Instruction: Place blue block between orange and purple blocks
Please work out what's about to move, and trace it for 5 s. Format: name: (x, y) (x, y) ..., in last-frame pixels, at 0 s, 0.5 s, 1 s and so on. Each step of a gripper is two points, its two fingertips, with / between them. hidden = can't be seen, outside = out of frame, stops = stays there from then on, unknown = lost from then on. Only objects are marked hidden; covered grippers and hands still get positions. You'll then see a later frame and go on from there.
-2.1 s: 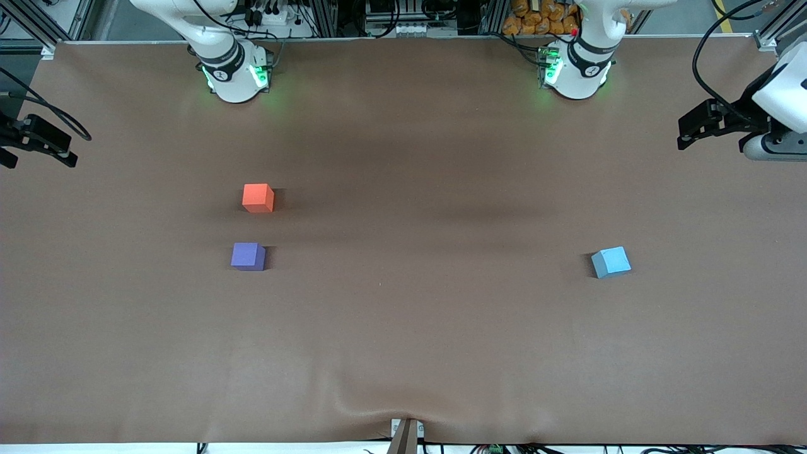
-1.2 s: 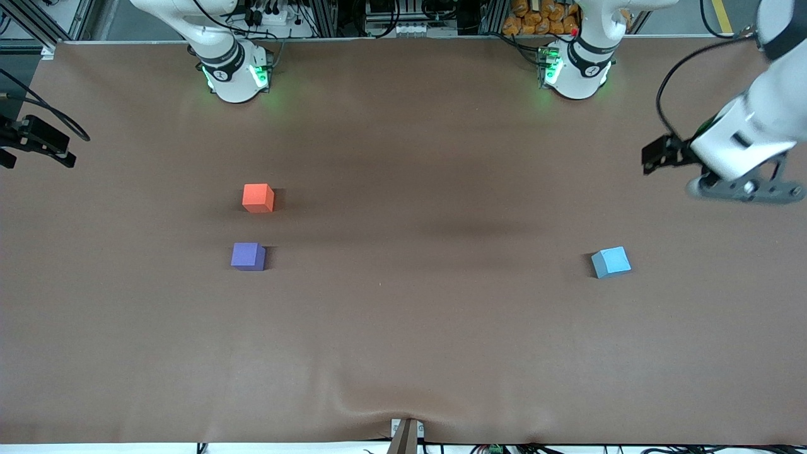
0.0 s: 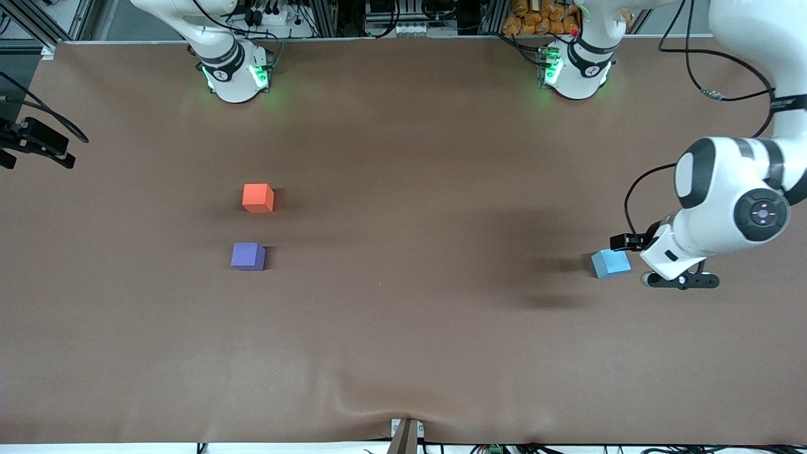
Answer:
light blue block: (610, 262) (610, 262) (610, 262) (607, 264) (594, 272) hidden hidden (376, 194) (371, 200) stops
robot's left gripper: (616, 248)/(656, 248) (599, 254)/(633, 251) (593, 258)/(626, 255) (599, 263)/(621, 262) (573, 259)/(594, 260) (470, 202)/(491, 204) (391, 178)/(411, 180) (372, 185)/(390, 186) (350, 187)/(381, 188) (361, 197)/(399, 195) (455, 226)/(497, 214)
robot's right gripper: (16, 164)/(71, 164) (20, 167)/(75, 166) (21, 167)/(75, 167) (21, 167)/(75, 167) (25, 169)/(78, 168) (40, 175)/(91, 174) (51, 176)/(102, 174) (79, 176)/(123, 173) (126, 178)/(168, 176) (156, 184)/(197, 181) (234, 193)/(274, 183)

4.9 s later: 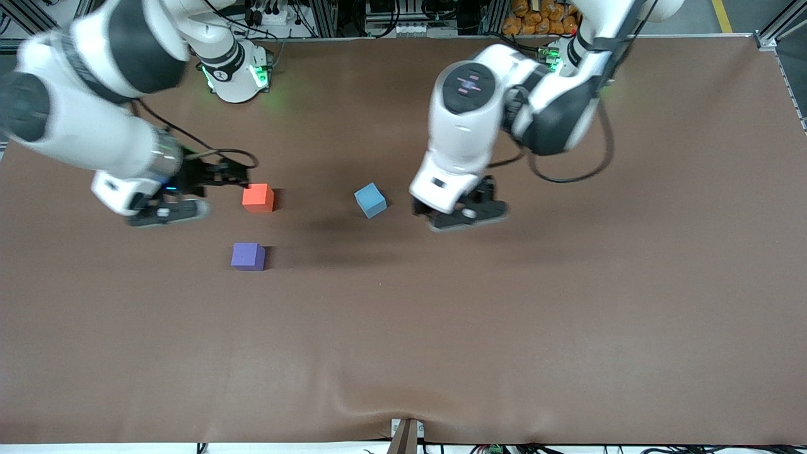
robot's left gripper: (428, 217)/(470, 209) (532, 240)/(575, 227) (603, 203)/(649, 192) (644, 176)/(692, 171) (654, 151)/(708, 154) (674, 143)/(727, 145) (673, 141)/(726, 144) (675, 141)/(728, 144) (677, 141)/(731, 144) stops
robot's right gripper: (205, 192)/(246, 184) (305, 206)/(341, 192) (360, 198)/(391, 184) (355, 208)/(385, 194) (361, 203)/(390, 189) (361, 204)/(389, 190) (353, 211)/(381, 197) (346, 218)/(372, 206) (338, 225)/(358, 216) (279, 230)/(300, 223) (239, 231)/(260, 224)

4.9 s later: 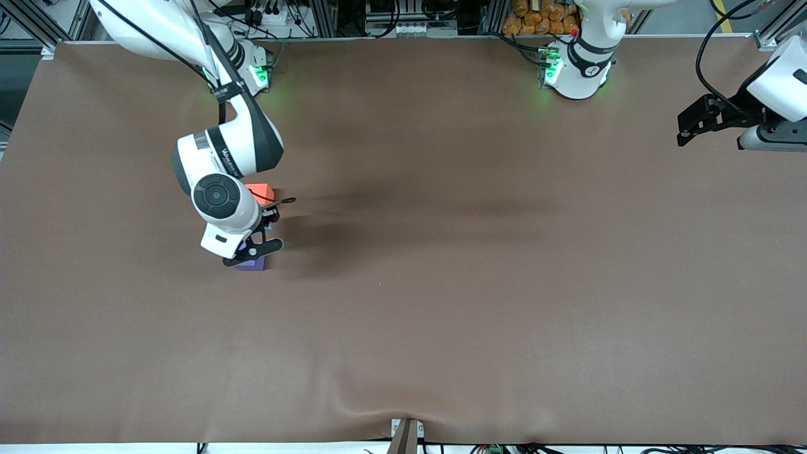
robot's right gripper: (241, 231)/(263, 224) (229, 233)/(250, 226) (234, 232)/(255, 225) (237, 232)/(257, 225) (233, 235)/(254, 229) (237, 235)/(257, 230) (233, 235)/(262, 229) (230, 232)/(263, 226) (219, 228)/(257, 226) (116, 242)/(159, 243) (60, 231)/(108, 233)

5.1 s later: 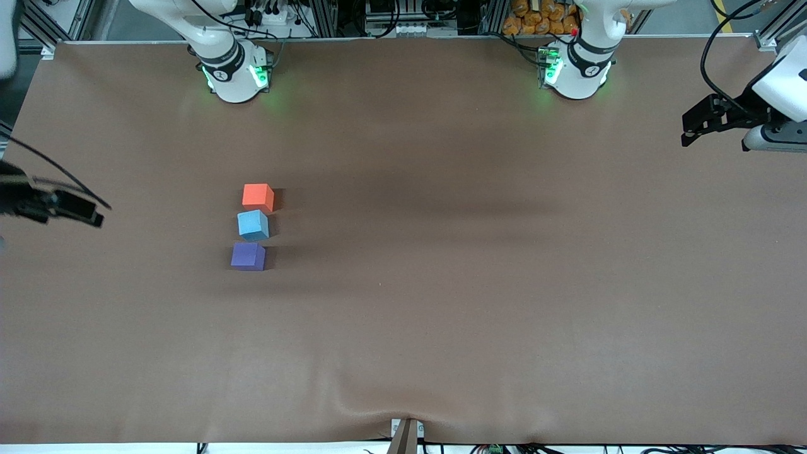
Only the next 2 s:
robot's right gripper: (49, 217)/(99, 221) (19, 169)/(74, 170) (19, 161)/(75, 157) (8, 161)/(65, 156) (8, 161)/(65, 156)

